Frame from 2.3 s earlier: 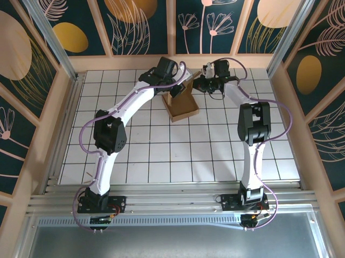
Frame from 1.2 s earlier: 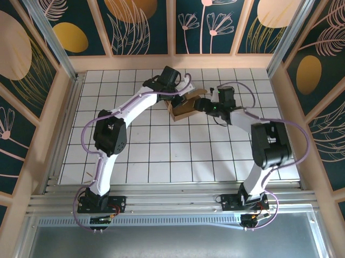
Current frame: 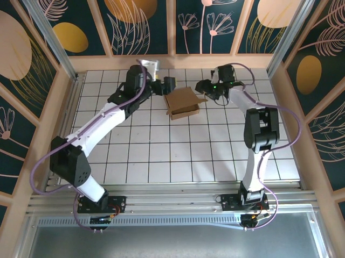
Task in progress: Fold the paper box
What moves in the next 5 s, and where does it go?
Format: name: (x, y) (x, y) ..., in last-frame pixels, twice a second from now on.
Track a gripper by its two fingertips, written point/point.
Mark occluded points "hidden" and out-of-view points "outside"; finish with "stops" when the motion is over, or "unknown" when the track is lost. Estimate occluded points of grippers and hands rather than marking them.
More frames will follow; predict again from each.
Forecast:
brown cardboard box: (183, 103) (182, 104) (181, 104) (181, 104) (181, 104) (181, 104) (181, 104) (181, 102) (171, 104) (174, 113) (171, 116)
robot's left gripper: (157, 76)/(173, 78) (162, 102)/(168, 100) (162, 107)/(167, 105) (158, 104)/(167, 103) (159, 94)/(169, 92) (161, 106)/(169, 105) (131, 90)/(150, 91) (111, 109)/(132, 113) (105, 102)/(128, 112) (113, 103)/(135, 116) (116, 106)/(137, 118)
robot's right gripper: (197, 86)/(204, 89) (191, 97)/(193, 97) (189, 100)/(195, 101) (190, 101)/(206, 93) (195, 94)/(205, 93) (192, 105)/(202, 105) (178, 130)/(185, 113) (187, 109)/(188, 105) (177, 82)/(177, 82) (183, 104)/(183, 103) (177, 102)/(177, 99)

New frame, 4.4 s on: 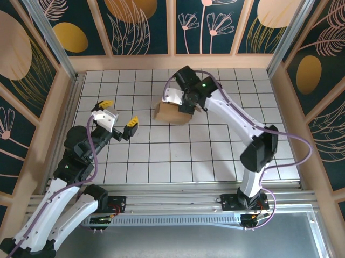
robot's left gripper: (113, 102)/(134, 115) (115, 106)/(136, 118) (117, 106)/(138, 116) (136, 105)/(148, 105) (147, 111)/(159, 108) (153, 112)/(163, 110) (156, 112)/(163, 111) (159, 113)/(166, 112) (159, 113)/(166, 111) (156, 112)/(167, 110) (138, 93)/(150, 97)
robot's right gripper: (181, 100)/(181, 100) (181, 99)/(181, 97) (172, 107)/(172, 98) (204, 90)/(215, 85) (190, 104)/(198, 103) (188, 108)/(192, 107) (191, 103)/(191, 103) (193, 102)/(193, 102) (192, 104)/(192, 104) (192, 107)/(192, 107) (191, 107)/(191, 107)

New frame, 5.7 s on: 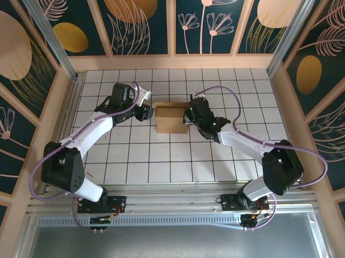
brown cardboard box: (172, 117) (172, 117) (172, 117) (172, 117) (172, 117) (173, 118) (174, 120) (175, 121) (175, 124) (173, 128) (173, 128)
robot's left gripper: (148, 106)/(153, 110) (153, 106)/(154, 106) (155, 106)/(155, 106) (159, 103)/(159, 103) (157, 104)/(157, 104) (157, 108)/(157, 108) (158, 109)/(158, 109) (158, 110)/(159, 110) (158, 111)/(159, 111) (151, 116)/(160, 118) (148, 128)/(153, 126)
robot's right gripper: (188, 107)/(189, 107) (188, 107)/(189, 107) (188, 107)/(189, 107) (190, 107)/(190, 107) (189, 107)/(189, 107) (188, 109)/(190, 109) (188, 105)/(200, 105) (194, 100)/(197, 102) (192, 108)/(192, 108) (195, 117)/(196, 118) (186, 101)/(188, 101)

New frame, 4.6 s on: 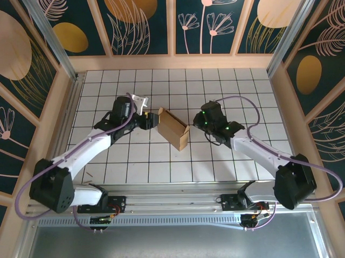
brown cardboard box: (173, 128) (173, 128) (173, 128) (171, 128) (171, 128) (170, 129) (170, 129) (170, 131) (169, 133) (171, 135) (172, 135)
robot's left gripper: (149, 114)/(158, 116) (151, 129)/(156, 126) (164, 131)/(169, 126) (169, 135)/(171, 132) (170, 133)/(172, 130) (170, 133)/(172, 130) (152, 117)/(156, 114) (153, 102)/(160, 100) (152, 113)/(156, 112) (153, 116)/(157, 115) (154, 116)/(158, 115)
robot's right gripper: (197, 115)/(198, 116) (183, 102)/(185, 102) (175, 115)/(179, 114) (174, 116)/(176, 116) (174, 117)/(176, 116) (170, 122)/(172, 122) (169, 124)/(171, 124) (167, 125)/(170, 125) (168, 125)/(172, 124) (182, 122)/(193, 130) (178, 136)/(183, 144)

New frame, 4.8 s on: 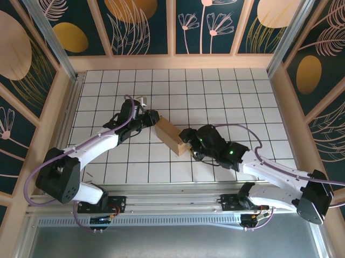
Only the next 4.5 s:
brown cardboard box: (172, 135) (172, 135) (174, 130) (175, 129) (176, 129) (176, 130) stops
robot's left gripper: (154, 116)/(158, 115) (155, 116)/(159, 114) (153, 117)/(157, 116) (149, 122)/(158, 121) (155, 132)/(163, 128) (161, 130)/(164, 128) (157, 143)/(161, 141) (140, 136)/(152, 134) (89, 133)/(109, 128) (87, 121)/(106, 115)
robot's right gripper: (179, 133)/(187, 144) (179, 137)/(181, 140) (189, 126)/(190, 127) (192, 116)/(198, 119) (193, 115)/(202, 118) (196, 116)/(201, 118) (198, 139)/(203, 141) (215, 124)/(226, 129) (240, 129)/(258, 135) (239, 113)/(257, 117)

